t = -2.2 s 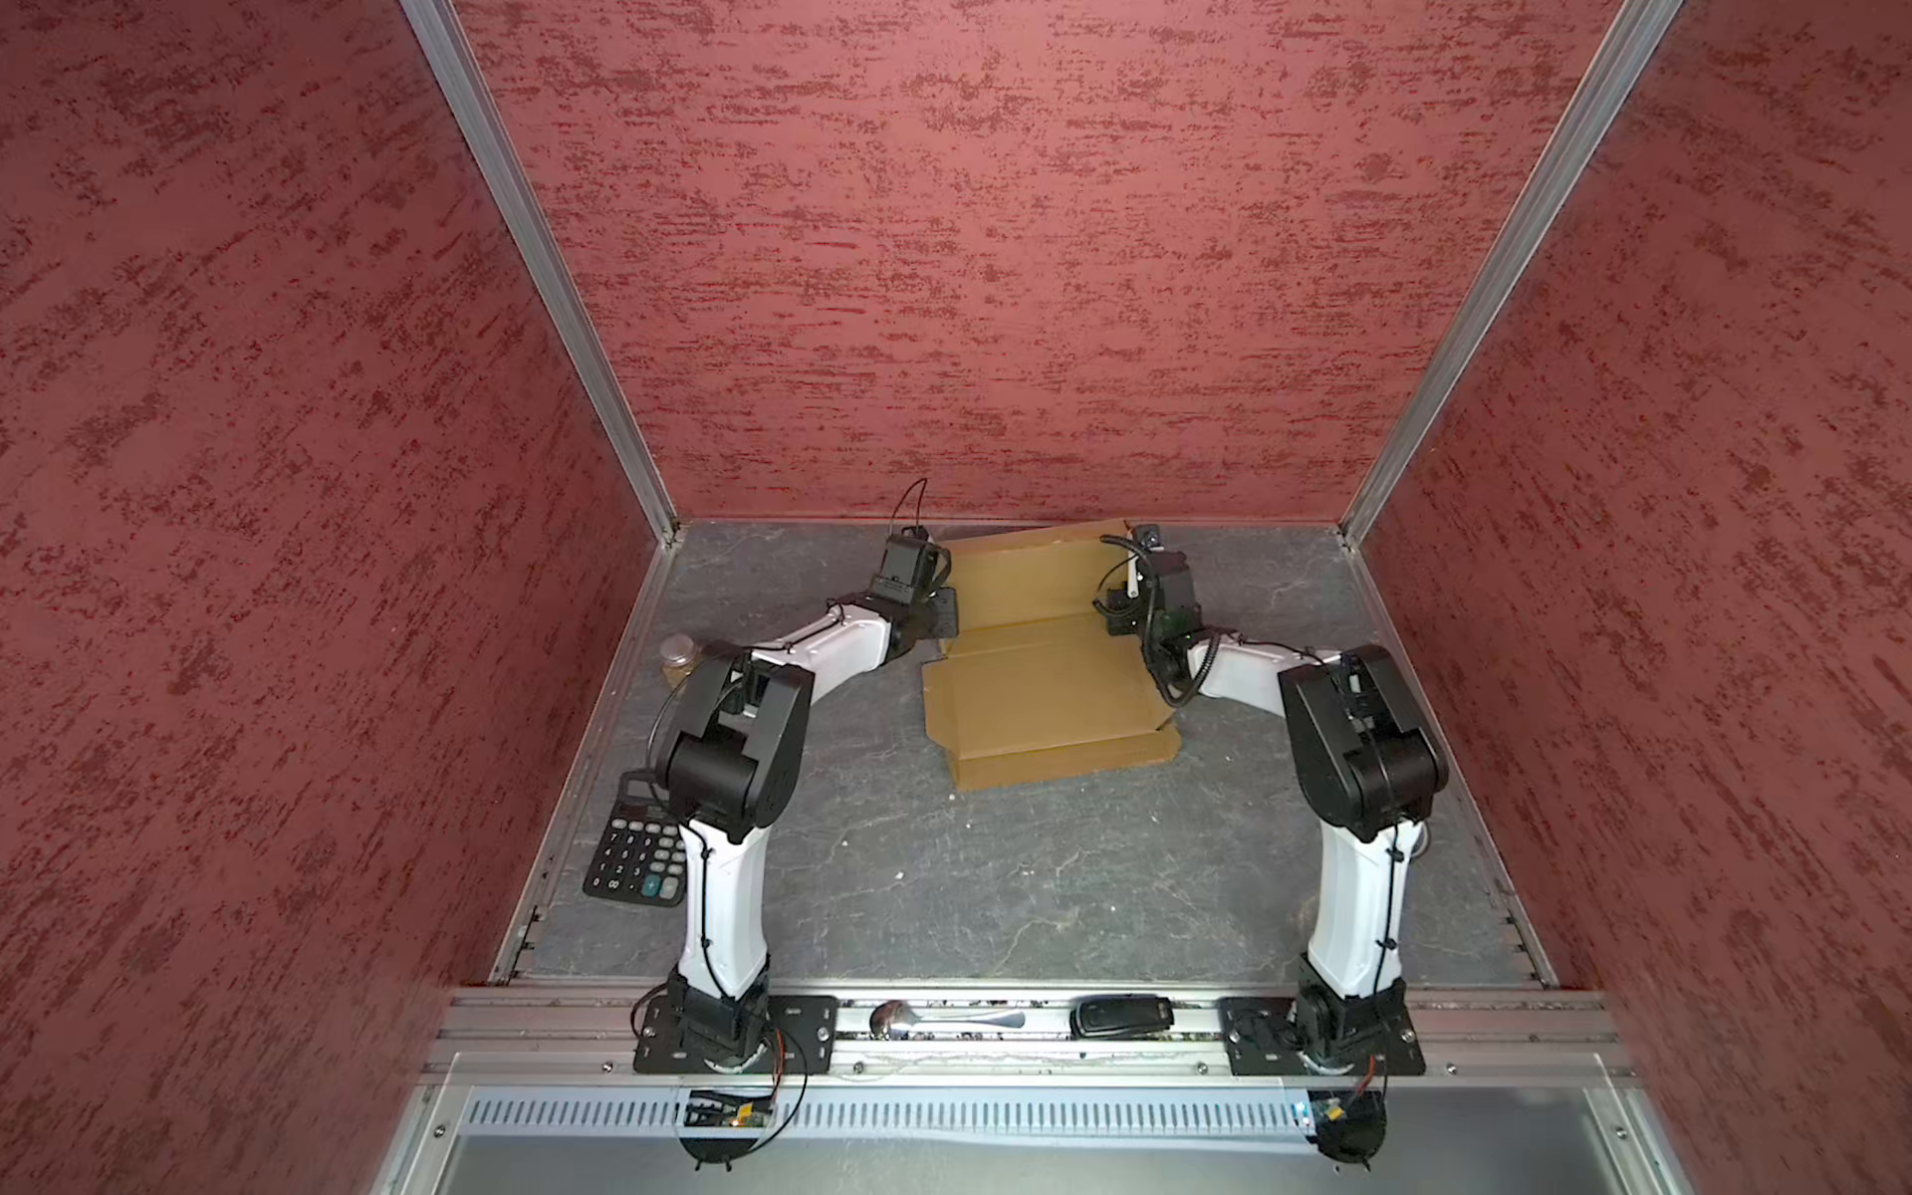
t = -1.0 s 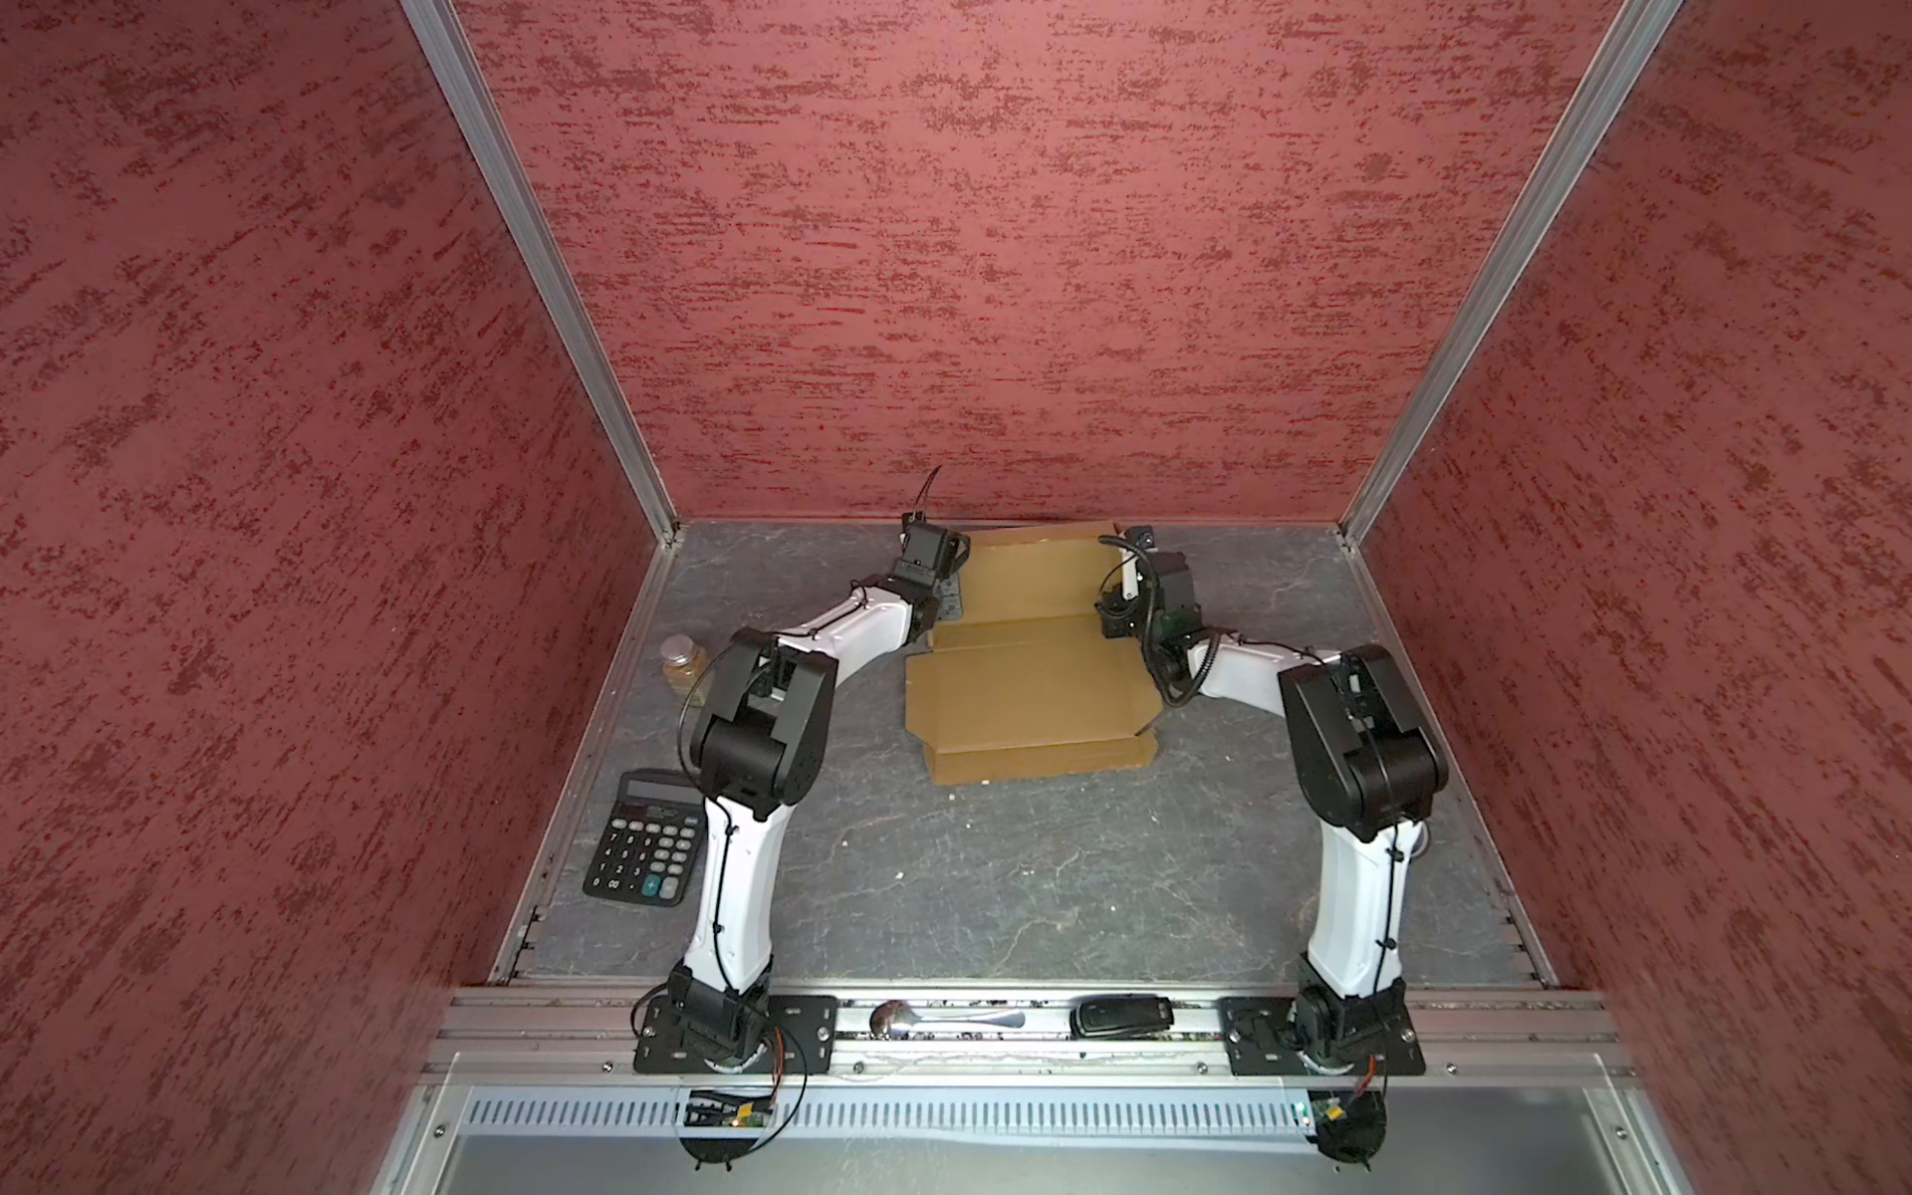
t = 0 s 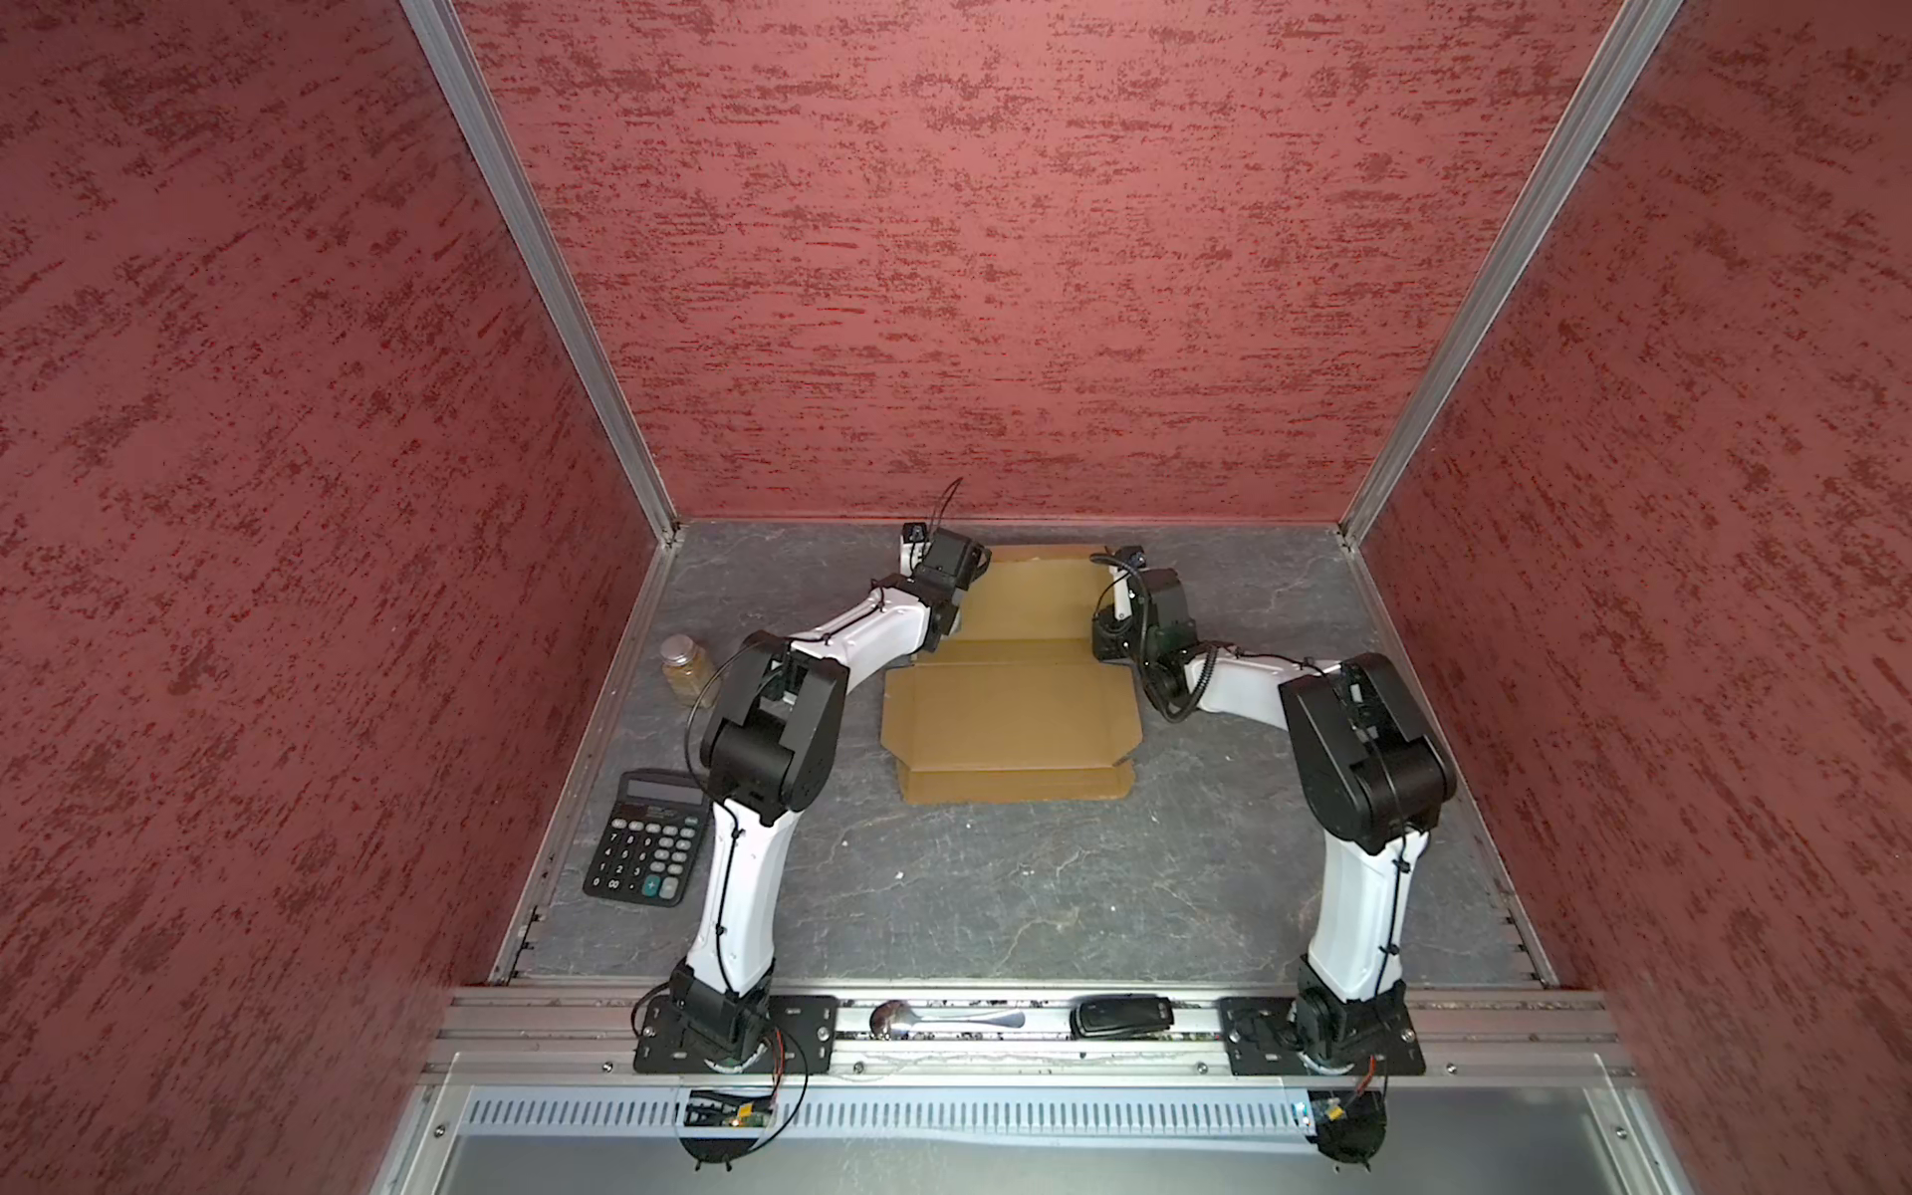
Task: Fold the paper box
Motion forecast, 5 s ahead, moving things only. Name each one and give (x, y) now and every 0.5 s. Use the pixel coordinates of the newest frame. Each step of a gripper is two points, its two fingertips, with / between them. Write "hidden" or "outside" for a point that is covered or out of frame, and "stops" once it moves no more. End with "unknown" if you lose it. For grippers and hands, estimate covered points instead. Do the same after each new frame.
robot's left gripper: (911, 608)/(913, 608) (904, 611)/(917, 610) (903, 614)/(928, 611) (892, 625)/(934, 620) (883, 622)/(943, 613) (878, 621)/(942, 609) (877, 615)/(943, 601) (872, 610)/(939, 594) (831, 602)/(901, 582) (786, 626)/(857, 601) (784, 648)/(854, 623)
robot's right gripper: (1101, 615)/(1104, 614) (1099, 615)/(1101, 615) (1097, 616)/(1100, 616) (1089, 616)/(1091, 616) (1083, 611)/(1086, 611) (1084, 619)/(1086, 619) (1079, 607)/(1081, 607) (1082, 620)/(1084, 619) (1092, 642)/(1095, 642) (1097, 680)/(1099, 680) (1093, 692)/(1097, 692)

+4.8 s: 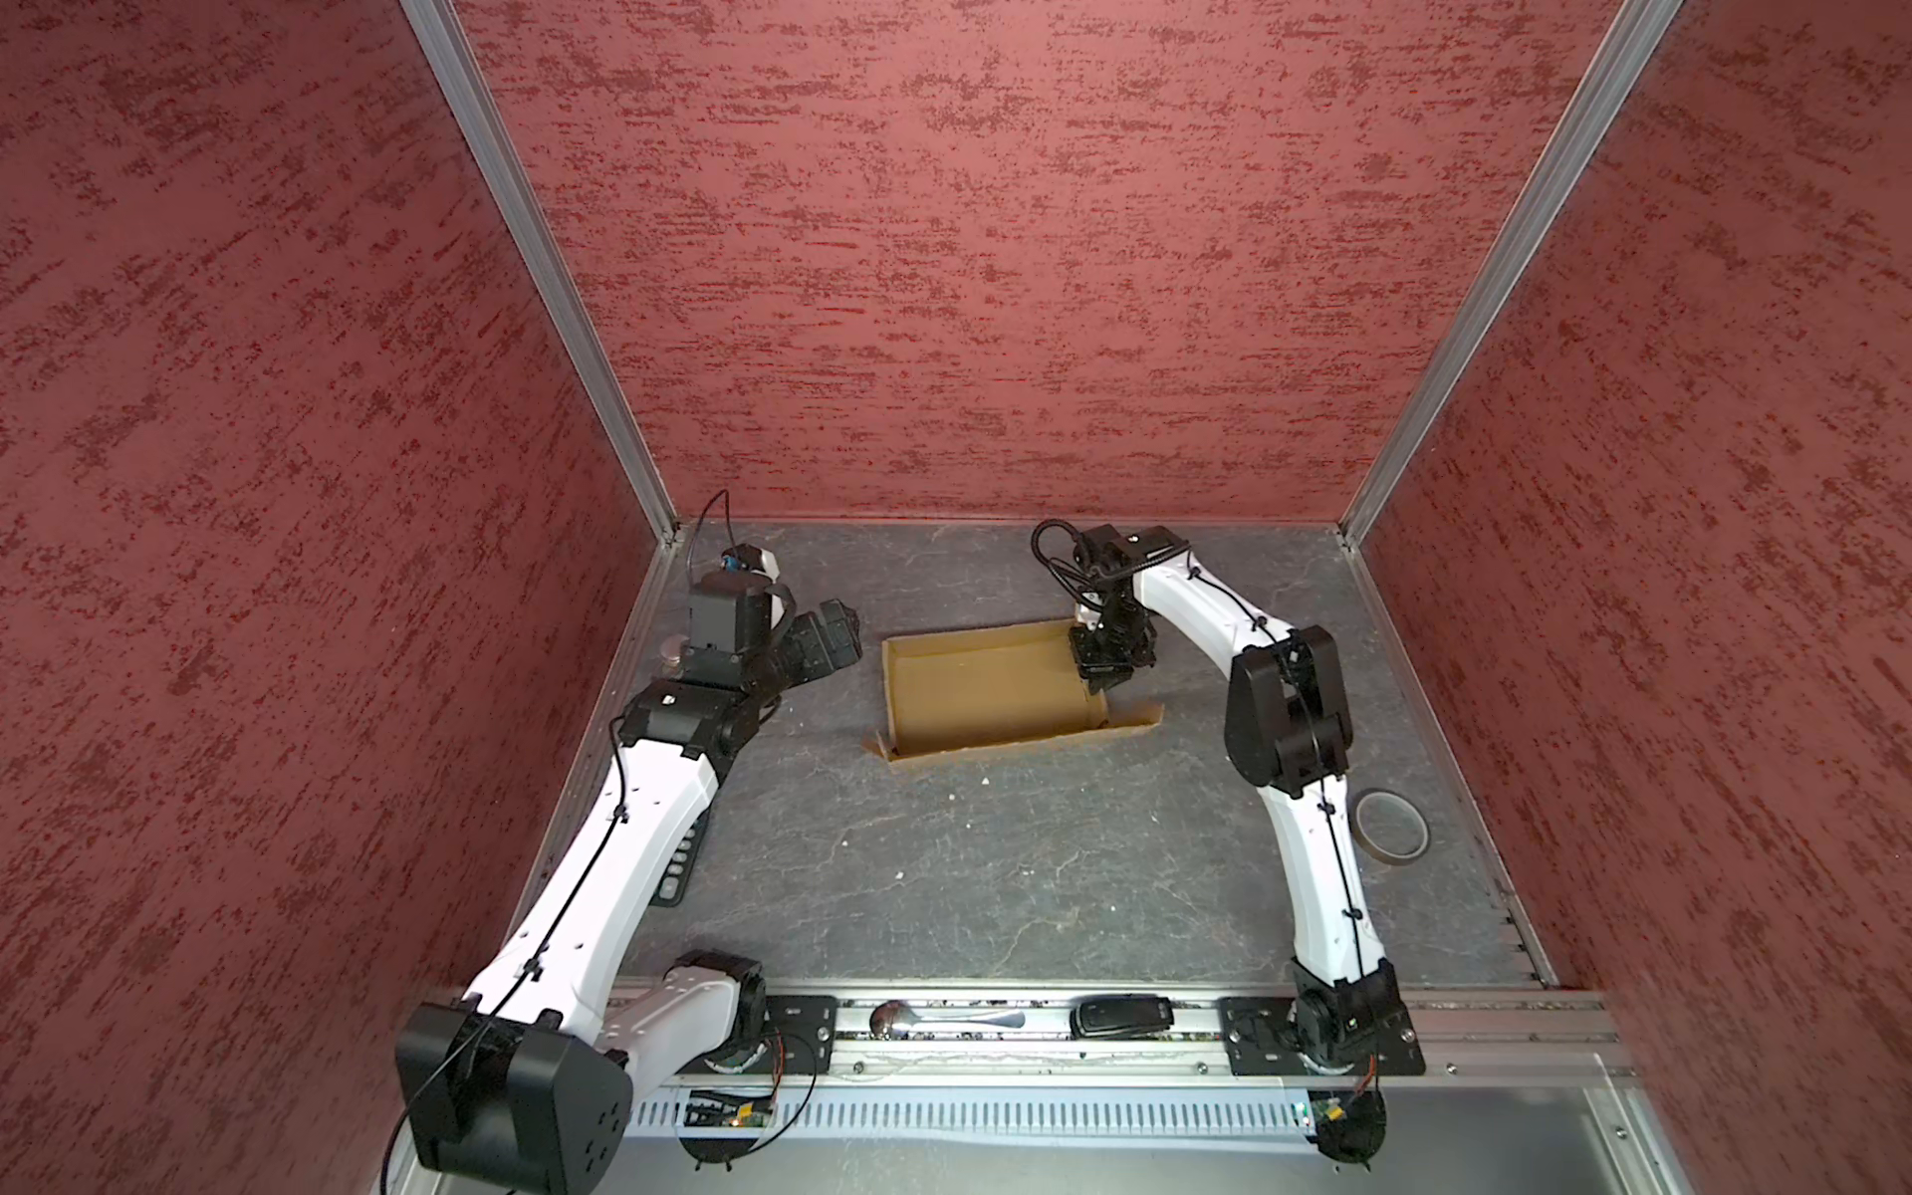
brown cardboard box: (998, 690) (998, 691) (998, 693) (998, 693) (998, 693) (998, 693) (998, 693) (1010, 691) (1028, 688) (1041, 686) (1051, 683)
robot's left gripper: (784, 643)/(854, 618) (783, 652)/(852, 626) (782, 652)/(850, 626) (763, 639)/(837, 612) (773, 690)/(837, 675) (812, 803)/(857, 795) (863, 797)/(897, 787) (899, 762)/(931, 751) (901, 740)/(932, 728) (901, 695)/(931, 682) (917, 653)/(945, 640)
robot's right gripper: (1095, 690)/(1097, 690) (1087, 692)/(1099, 691) (1078, 676)/(1102, 675) (1085, 635)/(1116, 634) (1115, 610)/(1142, 610) (1101, 620)/(1109, 618) (1088, 636)/(1095, 635) (1088, 645)/(1095, 644) (1087, 662)/(1093, 660) (1064, 680)/(1070, 678) (1047, 691)/(1052, 688)

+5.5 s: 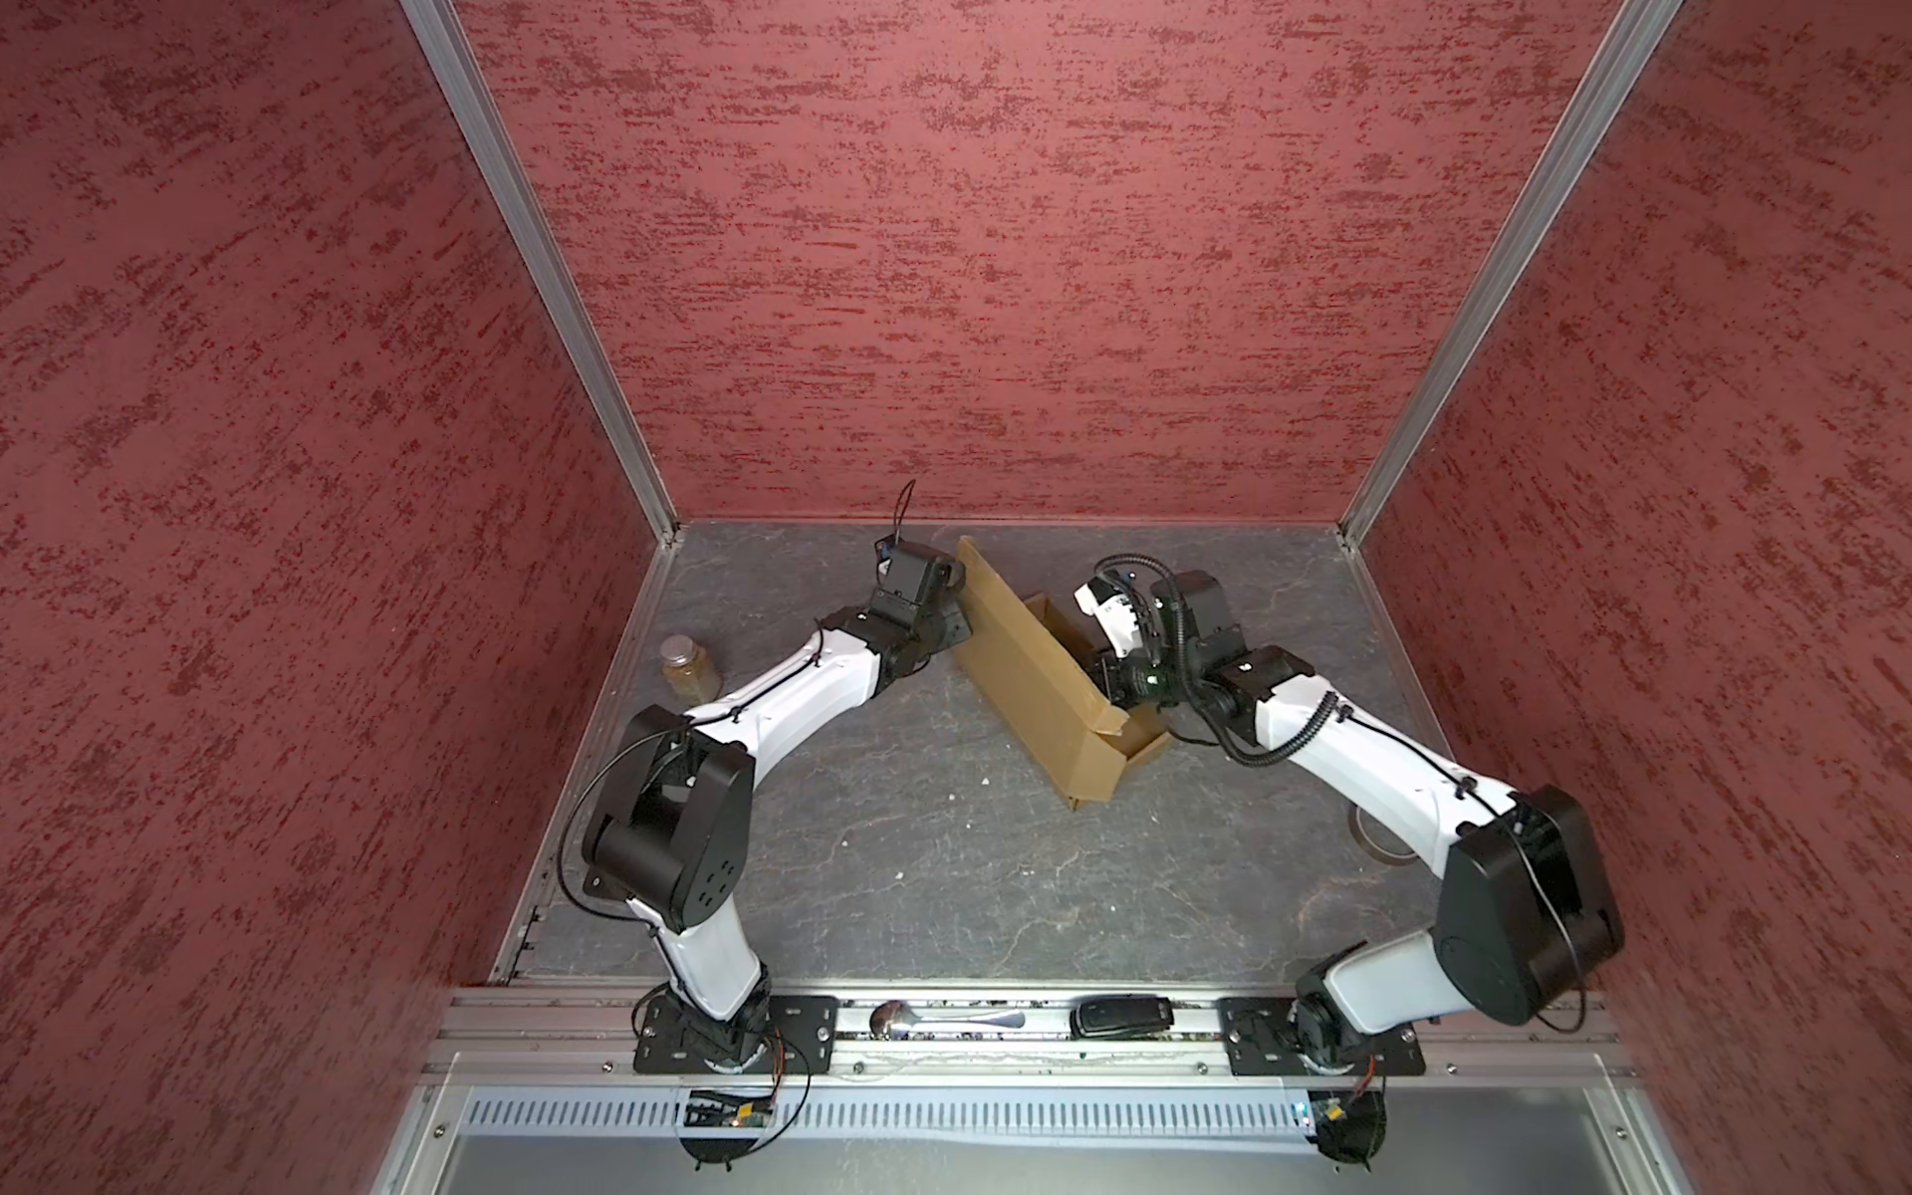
robot's left gripper: (932, 624)/(959, 612) (932, 650)/(960, 637) (950, 672)/(978, 660) (966, 648)/(993, 635) (990, 606)/(1015, 594) (1012, 593)/(1037, 582) (975, 604)/(1005, 591) (915, 584)/(956, 571) (876, 652)/(932, 645) (895, 741)/(957, 744) (936, 754)/(980, 756)
robot's right gripper: (1054, 680)/(1064, 677) (1064, 694)/(1071, 691) (1053, 745)/(1058, 741) (1026, 756)/(1030, 752) (1000, 745)/(1004, 742) (981, 716)/(985, 714) (1001, 697)/(1008, 694) (1057, 669)/(1071, 665) (1099, 603)/(1128, 599) (1104, 577)/(1133, 572) (1099, 573)/(1126, 566)

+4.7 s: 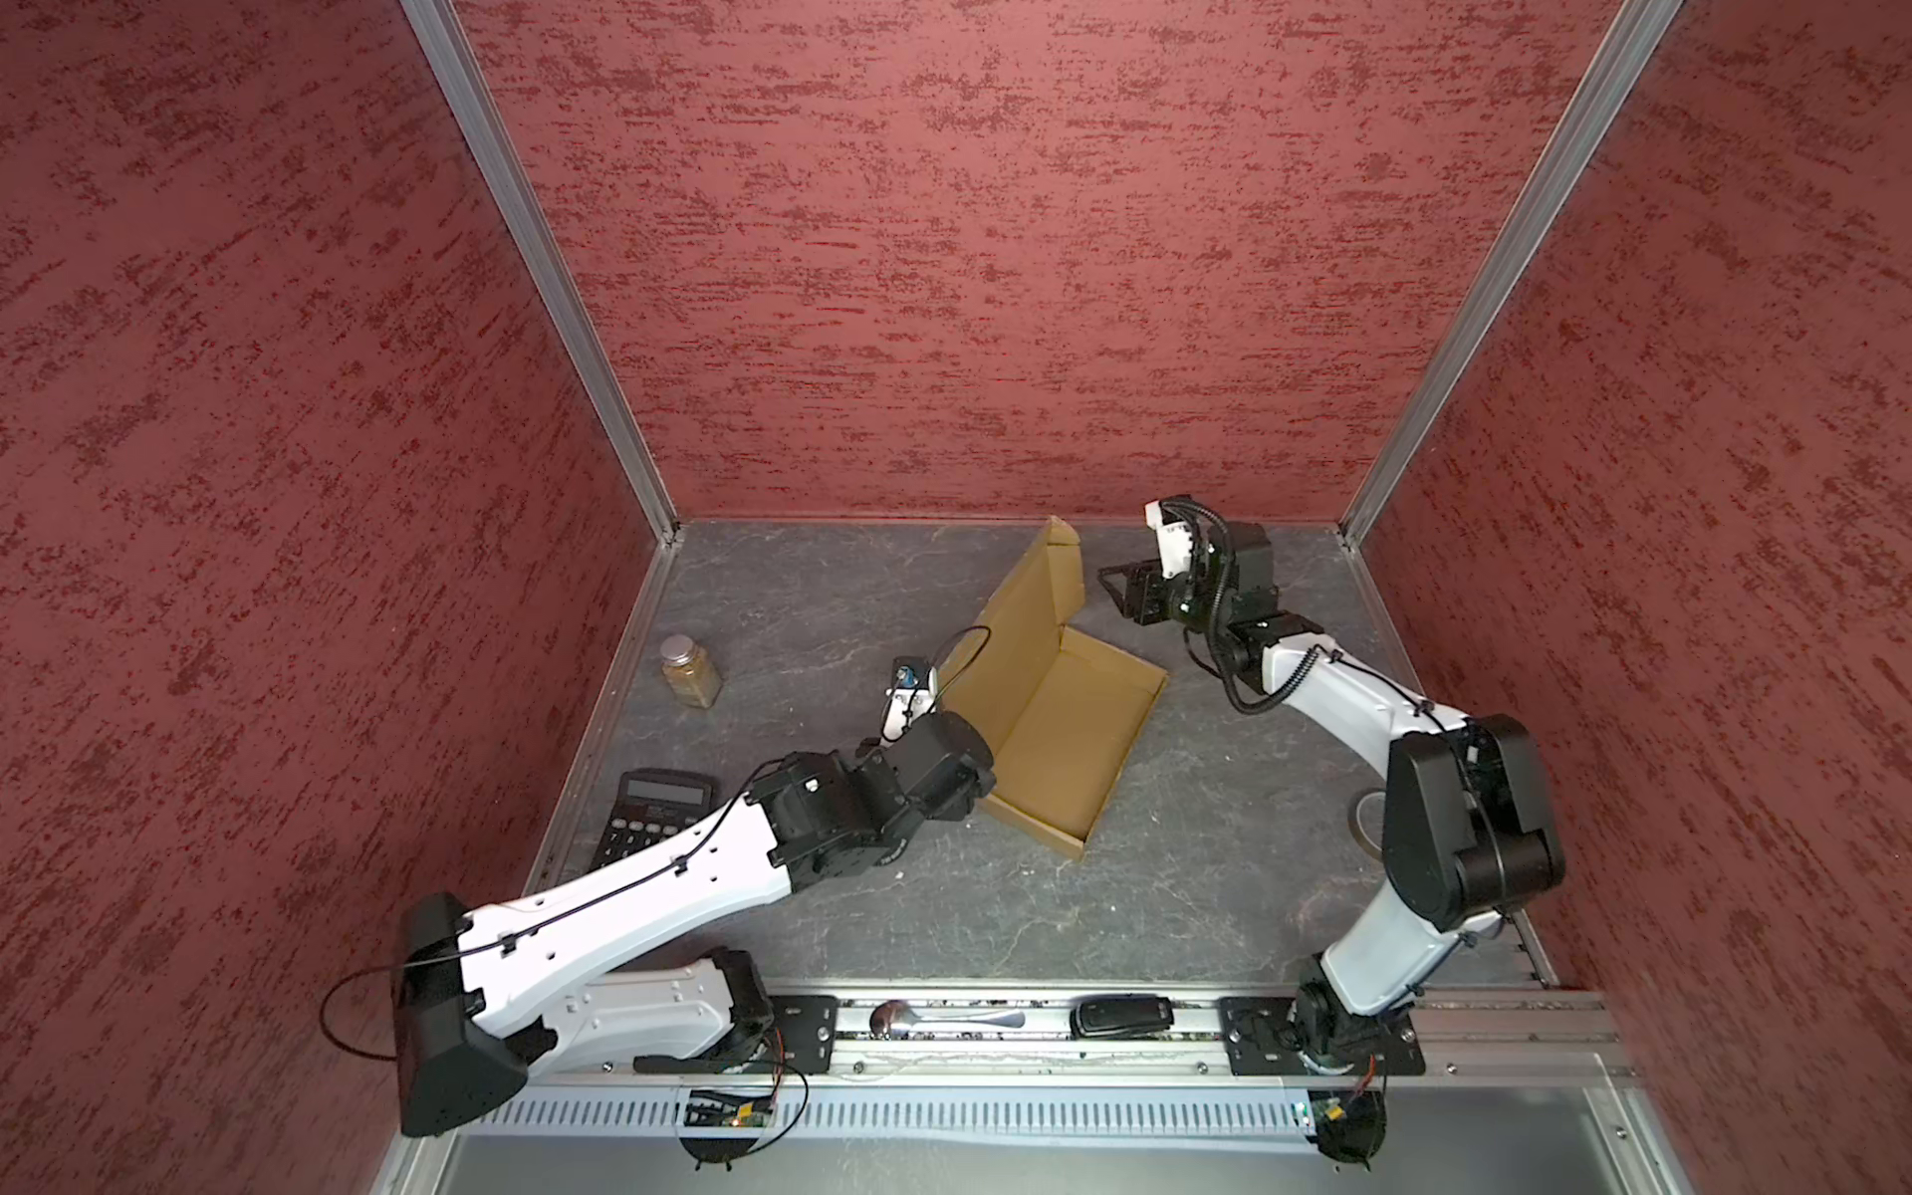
robot's left gripper: (909, 752)/(964, 754) (947, 754)/(983, 755) (955, 748)/(979, 749) (956, 751)/(978, 752) (955, 754)/(976, 755) (957, 756)/(978, 757) (959, 755)/(980, 756) (955, 750)/(977, 751) (936, 724)/(958, 724) (918, 686)/(939, 686) (920, 645)/(940, 645)
robot's right gripper: (1104, 572)/(1132, 568) (1096, 575)/(1122, 567) (1092, 574)/(1117, 565) (1093, 565)/(1118, 553) (1084, 568)/(1106, 555) (1074, 566)/(1094, 553) (1059, 571)/(1074, 559) (1062, 584)/(1070, 578) (1071, 588)/(1075, 585) (1091, 606)/(1094, 604) (1111, 627)/(1115, 625)

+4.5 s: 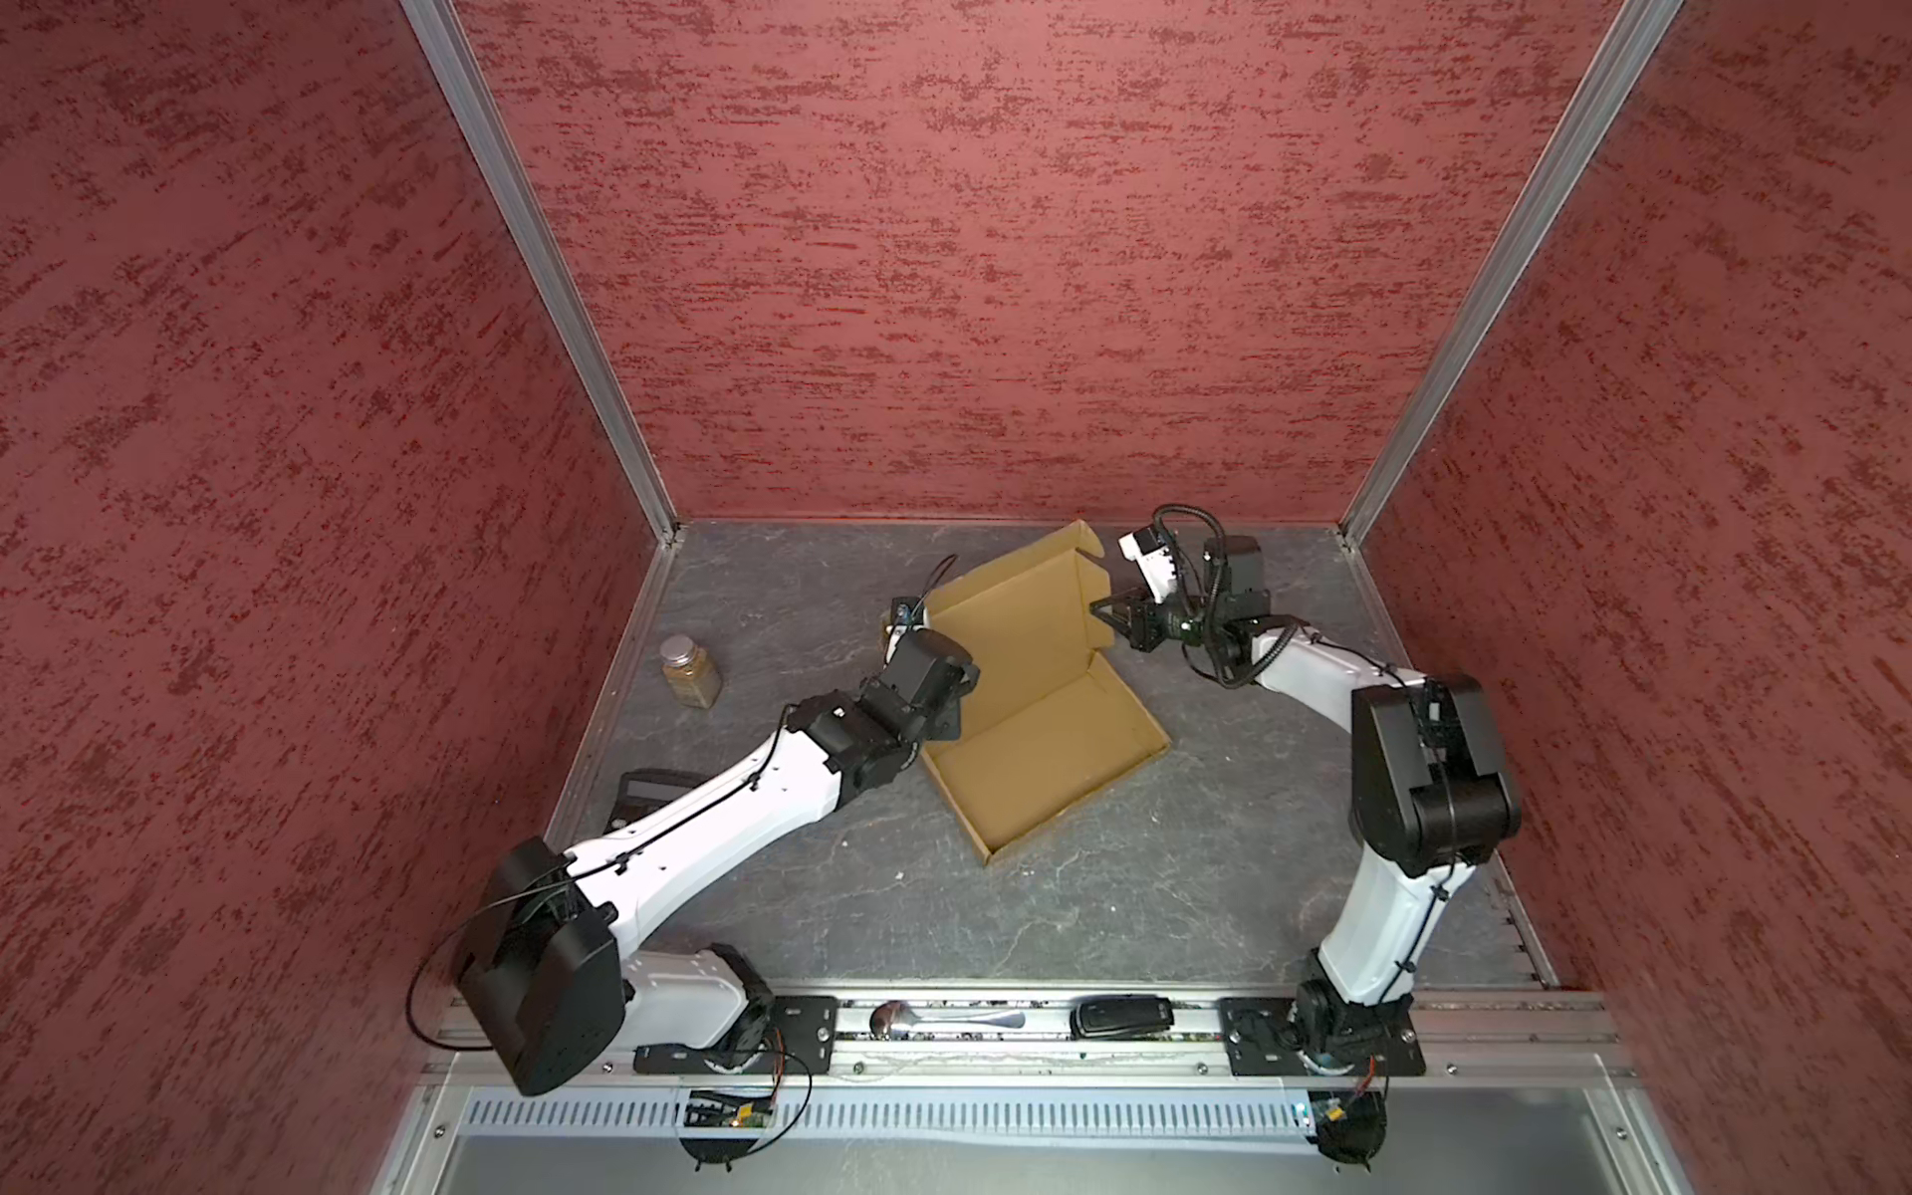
brown cardboard box: (1034, 693) (1028, 692) (1022, 691) (1014, 688) (1004, 683) (1006, 675) (999, 678) stops
robot's left gripper: (918, 686)/(939, 686) (920, 645)/(940, 645) (919, 642)/(939, 642) (912, 644)/(938, 644) (900, 624)/(927, 624) (893, 627)/(920, 627) (875, 631)/(905, 630) (864, 619)/(889, 618) stops
robot's right gripper: (1091, 606)/(1094, 604) (1111, 627)/(1115, 625) (1116, 643)/(1121, 642) (1114, 647)/(1118, 645) (1108, 650)/(1111, 648) (1106, 637)/(1109, 636) (1100, 633)/(1101, 633) (1099, 636)/(1100, 636) (1096, 632)/(1102, 630) (1093, 620)/(1104, 615) (1098, 611)/(1099, 611)

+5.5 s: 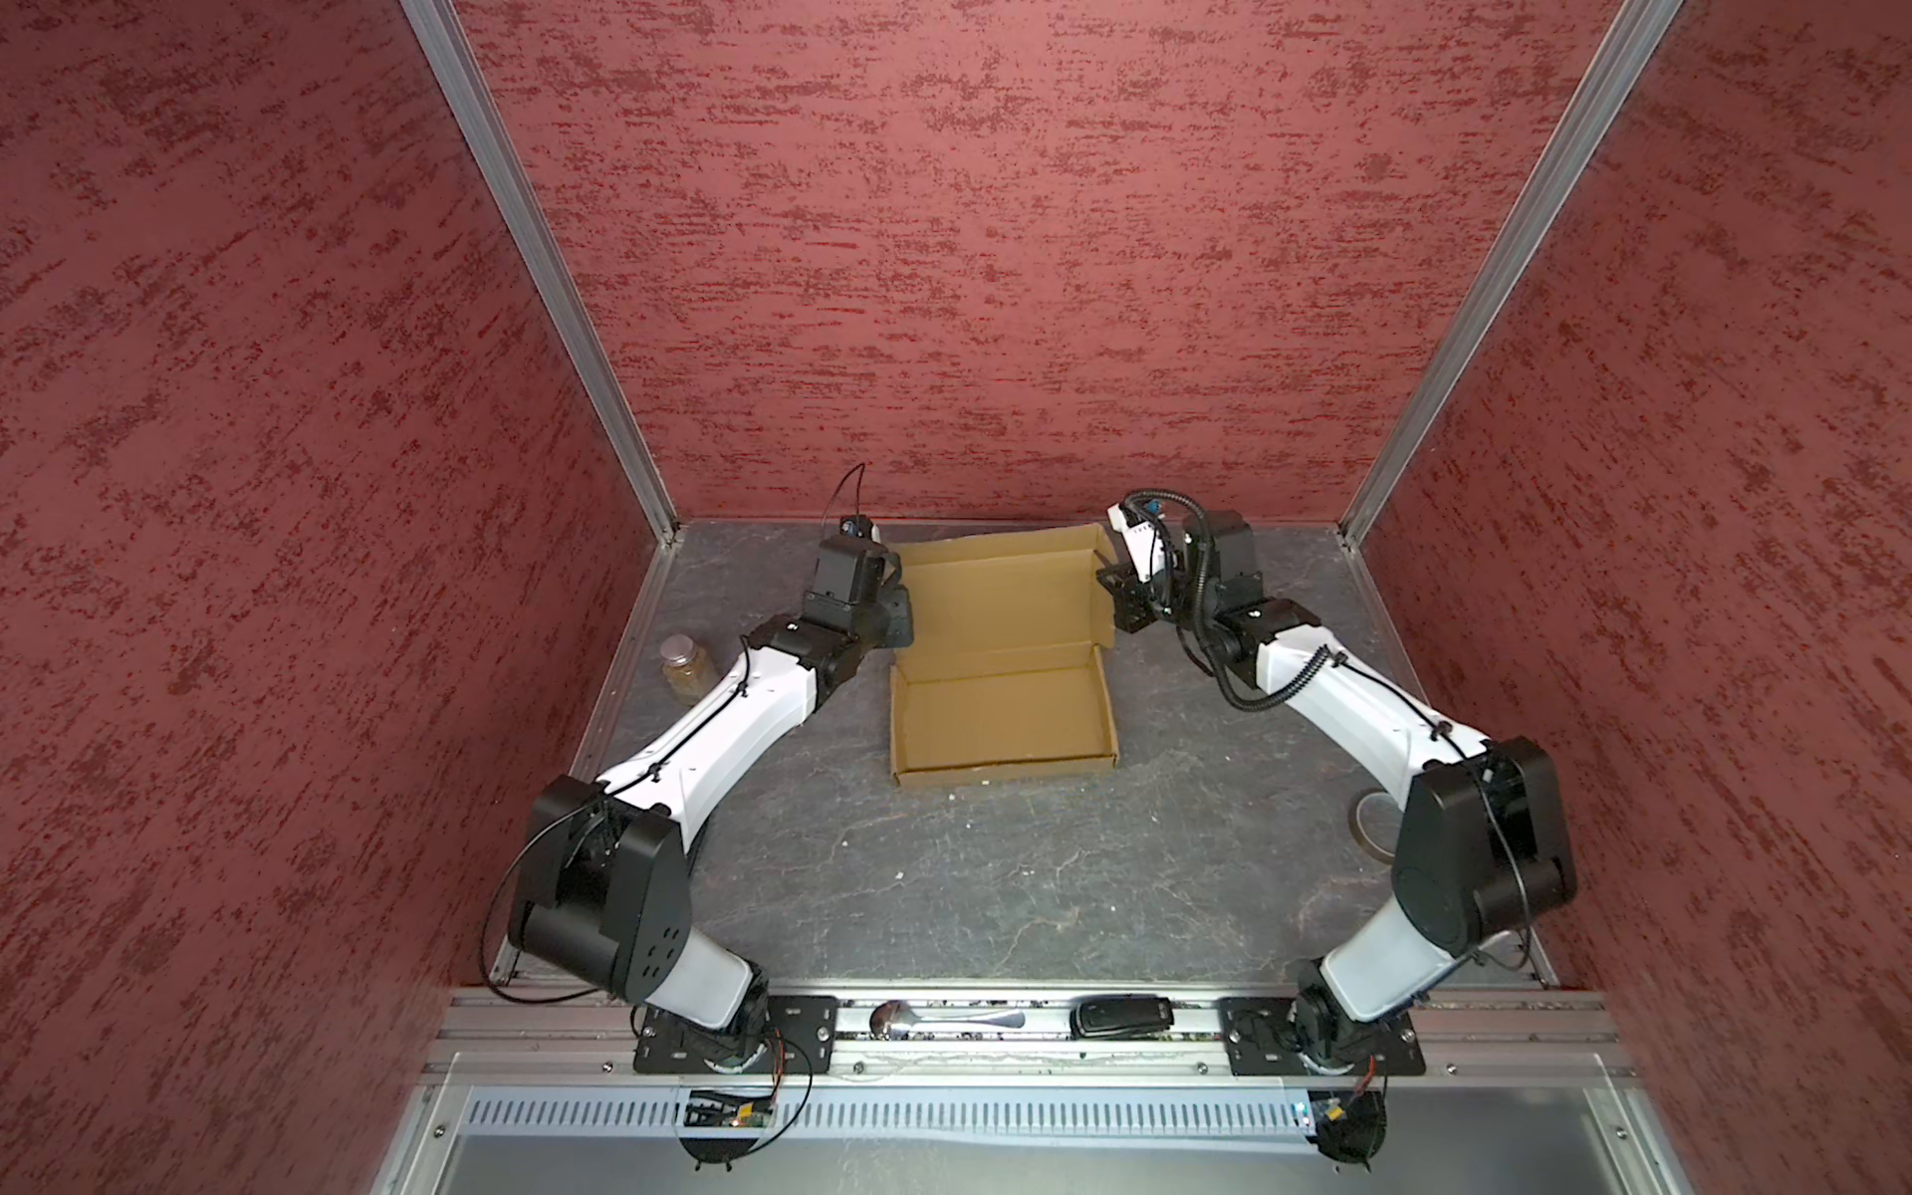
brown cardboard box: (1004, 654) (1004, 651) (1009, 660) (1013, 652) (1004, 648) (998, 652) (992, 664) (990, 678) stops
robot's left gripper: (888, 604)/(894, 604) (895, 594)/(900, 594) (906, 601)/(911, 601) (904, 600)/(909, 600) (903, 594)/(907, 594) (902, 615)/(905, 615) (894, 633)/(898, 633) (891, 657)/(894, 658) (893, 678)/(898, 678) (889, 698)/(908, 700) (881, 701)/(908, 704)
robot's right gripper: (1098, 575)/(1099, 575) (1100, 572)/(1101, 571) (1103, 589)/(1108, 588) (1100, 578)/(1104, 577) (1098, 569)/(1101, 568) (1093, 590)/(1096, 589) (1082, 605)/(1086, 603) (1074, 631)/(1080, 629) (1072, 661)/(1083, 657) stops

